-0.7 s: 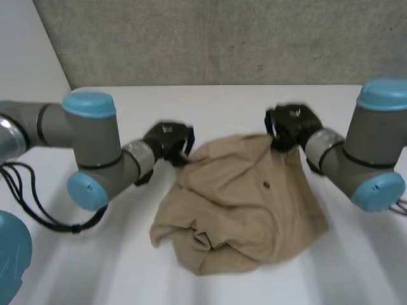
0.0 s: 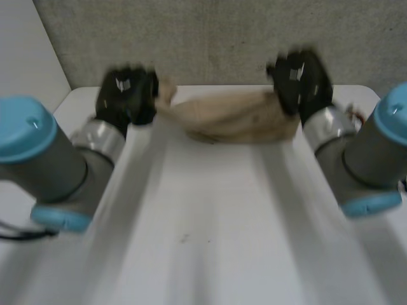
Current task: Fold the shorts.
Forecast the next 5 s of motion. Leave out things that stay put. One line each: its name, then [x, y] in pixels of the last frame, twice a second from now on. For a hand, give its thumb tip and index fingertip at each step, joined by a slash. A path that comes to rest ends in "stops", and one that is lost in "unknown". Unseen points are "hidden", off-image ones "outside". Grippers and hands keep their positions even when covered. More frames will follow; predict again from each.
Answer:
tan shorts: [225, 118] [221, 141] [217, 164] [215, 176] [216, 170] [216, 164] [216, 159] [215, 98] [209, 116] [211, 174] [212, 196]
left black-gloved robot hand: [151, 116]/[155, 104] [143, 163]/[151, 143] [135, 210]/[146, 182] [128, 226]/[139, 199] [124, 196]/[131, 180] [124, 171]/[130, 157] [124, 147]/[130, 135] outside [128, 148]/[134, 135] [123, 220]/[134, 197] [145, 204]/[159, 177]
right black-gloved robot hand: [286, 111]/[278, 95] [292, 149]/[284, 134] [298, 188]/[291, 173] [302, 206]/[295, 192] [301, 191]/[295, 178] [298, 170]/[291, 158] [295, 150]/[288, 137] outside [273, 144]/[266, 128] [293, 198]/[280, 181] [300, 225]/[287, 210]

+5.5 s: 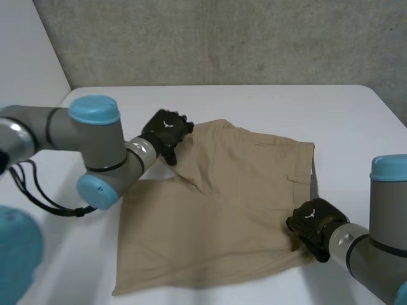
tan shorts: [212, 210] [211, 210] [210, 210] [209, 210] [210, 204] [212, 194] [211, 196] [218, 178] [227, 155] [230, 143] [226, 147]
left black-gloved robot hand: [174, 162]/[189, 132] [163, 162]/[176, 134] [153, 162]/[163, 137] [135, 169]/[146, 146] [130, 216]/[146, 177] [136, 266]/[151, 220] [141, 227]/[152, 192] [151, 185]/[161, 157] [163, 142]/[172, 120] [165, 126]/[173, 105] [150, 152]/[159, 123]
right black-gloved robot hand: [303, 243]/[291, 229] [303, 243]/[291, 229] [303, 243]/[291, 229] [303, 241]/[291, 227] [303, 225]/[293, 209] [302, 201]/[295, 184] [302, 197]/[295, 179] [304, 172]/[297, 154] [306, 143]/[300, 123] [307, 137]/[301, 114] [306, 167]/[298, 136]

